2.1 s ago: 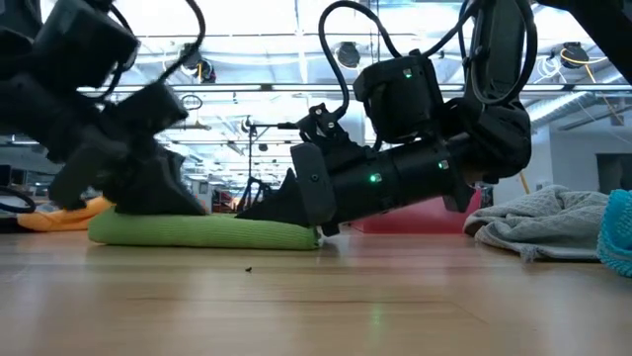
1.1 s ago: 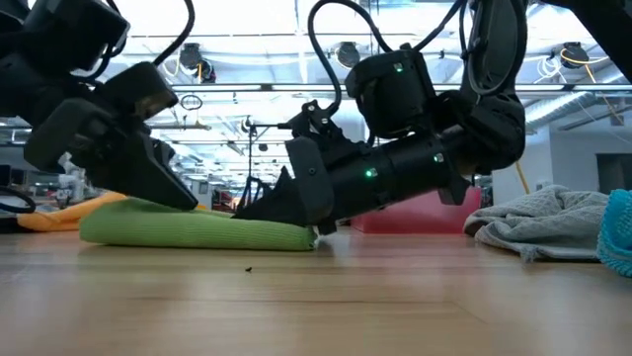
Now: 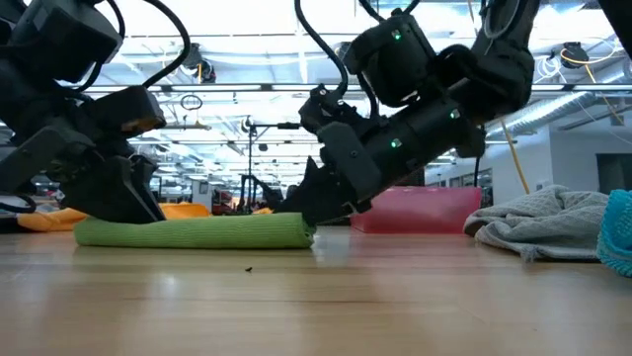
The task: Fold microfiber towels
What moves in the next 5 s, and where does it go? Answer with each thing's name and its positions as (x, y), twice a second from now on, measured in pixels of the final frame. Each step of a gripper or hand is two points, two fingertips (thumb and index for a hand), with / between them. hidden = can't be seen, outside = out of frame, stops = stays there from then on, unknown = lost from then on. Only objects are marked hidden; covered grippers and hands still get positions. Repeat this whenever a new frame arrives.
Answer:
green microfiber towel: (195, 232) (190, 231) (186, 230) (184, 229) (184, 229) (200, 218) (221, 196) (231, 183) (237, 177) (244, 168) (267, 147)
robot's left gripper: (155, 243)/(146, 245) (155, 238)/(146, 241) (175, 158)/(166, 154) (169, 159)/(126, 170) (198, 231)/(177, 259) (204, 243)/(203, 245) (241, 173)/(240, 173) (248, 166)/(247, 166) (264, 147)/(263, 146) (271, 138)/(270, 137) (277, 134)/(276, 133)
robot's right gripper: (270, 234)/(270, 234) (292, 203)/(292, 203) (299, 179)/(299, 181) (293, 154)/(298, 158) (294, 153)/(299, 157) (296, 156)/(300, 158) (284, 137)/(293, 138) (278, 111)/(286, 117) (294, 143)/(306, 126) (283, 137)/(296, 126) (292, 144)/(294, 140)

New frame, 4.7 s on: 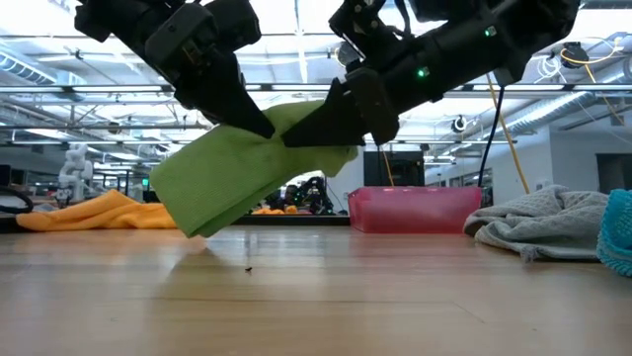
green microfiber towel: (247, 163) (281, 137) (315, 111) (345, 97) (375, 121) (396, 151) (388, 148) (386, 145) (390, 159) (394, 172) (394, 174)
hand on the left: outside outside outside outside outside outside outside outside outside (233, 14)/(288, 4) (216, 40)/(295, 13)
robot's left gripper: (273, 136)/(272, 135) (284, 129)/(284, 129) (302, 106)/(310, 107) (313, 98)/(314, 99) (354, 112)/(355, 112) (377, 158)/(377, 159) (362, 149)/(362, 151) (360, 142)/(361, 144) (367, 161)/(367, 162) (369, 160)/(369, 161) (371, 165)/(371, 166)
robot's right gripper: (284, 141)/(294, 132) (304, 132)/(304, 131) (339, 92)/(339, 92) (367, 83)/(367, 83) (397, 115)/(396, 114) (423, 160)/(423, 159) (406, 142)/(406, 141) (404, 145)/(404, 144) (409, 164)/(409, 163) (411, 177)/(411, 173) (409, 180)/(410, 175)

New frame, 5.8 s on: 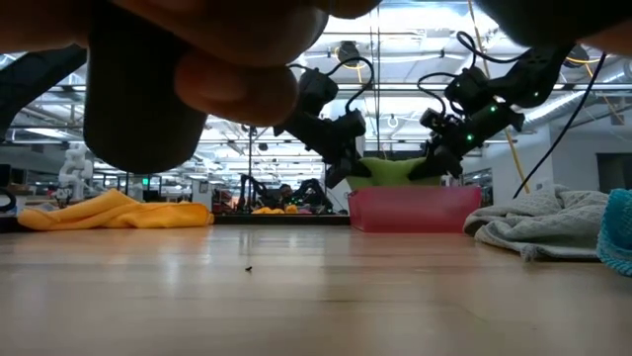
green microfiber towel: (394, 176) (394, 173) (393, 170) (389, 149) (394, 166) (399, 183) (399, 186) stops
hand on the left: (188, 81)/(306, 28) (164, 81)/(282, 36) (150, 81)/(286, 42) outside outside outside outside outside outside outside outside
robot's left gripper: (372, 171)/(372, 173) (370, 170)/(371, 176) (370, 174)/(370, 174) (364, 139)/(364, 138) (358, 146)/(358, 146) (358, 155)/(358, 154) (354, 158)/(357, 157) (335, 130)/(339, 129) (301, 119)/(305, 118) (294, 111)/(299, 110) (299, 104)/(303, 103)
robot's right gripper: (408, 177)/(408, 171) (410, 166)/(413, 161) (411, 167)/(411, 167) (405, 139)/(405, 139) (407, 172)/(407, 172) (425, 189)/(426, 189) (420, 187)/(425, 189) (417, 176)/(427, 179) (399, 141)/(402, 144) (376, 168)/(376, 168) (373, 207)/(373, 207)

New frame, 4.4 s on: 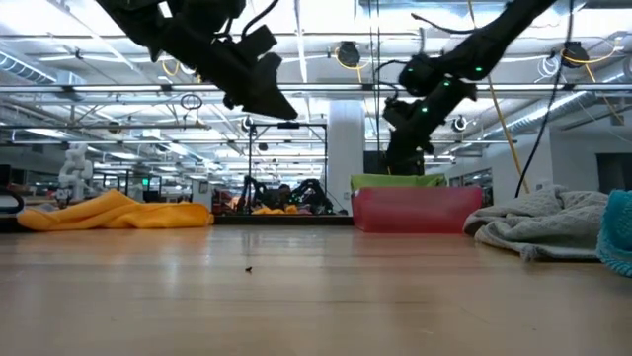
robot's left gripper: (292, 116)/(297, 115) (298, 106)/(303, 104) (302, 99)/(306, 97) (306, 91)/(309, 89) (307, 89)/(310, 87) (308, 86)/(311, 84) (308, 85)/(311, 83) (308, 85)/(311, 83) (308, 84)/(311, 82) stops
robot's right gripper: (383, 165)/(383, 165) (374, 203)/(374, 203) (375, 187)/(375, 187) (368, 195)/(368, 195) (368, 204)/(368, 204) (398, 183)/(398, 183) (421, 201)/(421, 201) (408, 186)/(408, 186) (373, 185)/(373, 185) stops

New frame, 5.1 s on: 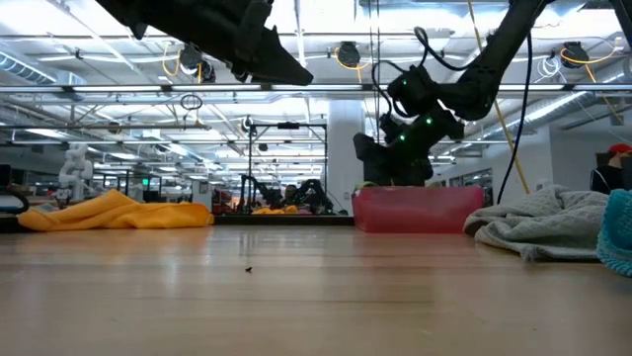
robot's left gripper: (310, 81)/(313, 79) (309, 82)/(312, 80) (310, 80)/(312, 78) (310, 80)/(312, 78) (310, 80)/(312, 78) (310, 80)/(312, 78) (310, 80)/(313, 77) (304, 92)/(306, 90) (241, 159)/(244, 161) (209, 176)/(215, 181) (187, 192)/(194, 203)
robot's right gripper: (370, 179)/(370, 179) (369, 181)/(369, 181) (367, 191)/(367, 191) (376, 184)/(376, 184) (380, 200)/(380, 200) (372, 184)/(372, 184) (371, 194)/(371, 194) (363, 139)/(363, 139) (386, 130)/(386, 130) (410, 144)/(410, 144) (420, 137)/(420, 137)

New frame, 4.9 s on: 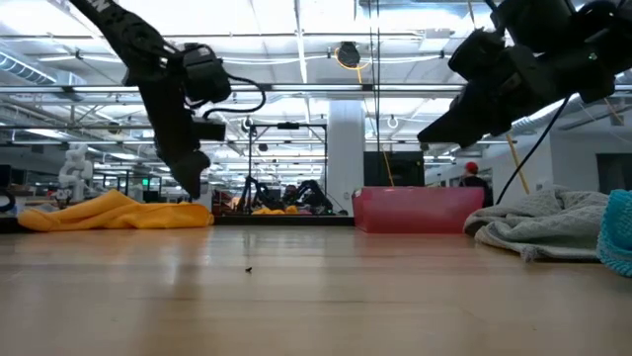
orange microfiber towel: (116, 215) (116, 215) (116, 215) (116, 215) (143, 212) (195, 195) (208, 198) (201, 216) (199, 222) stops
robot's left gripper: (190, 187)/(197, 198) (196, 199)/(198, 208) (197, 204)/(197, 204) (197, 210)/(199, 219) (218, 205)/(218, 205) (238, 141)/(238, 141) (202, 98)/(202, 97) (195, 107)/(194, 106) (203, 160)/(205, 161) (190, 195)/(192, 199) (199, 184)/(198, 184)
robot's right gripper: (419, 138)/(419, 138) (418, 131)/(418, 131) (407, 102)/(407, 102) (407, 103)/(407, 103) (409, 108)/(409, 108) (403, 102)/(403, 103) (390, 124)/(384, 136) (376, 218)/(365, 203) (376, 226)/(364, 203) (361, 231)/(351, 215) (356, 230)/(355, 229)

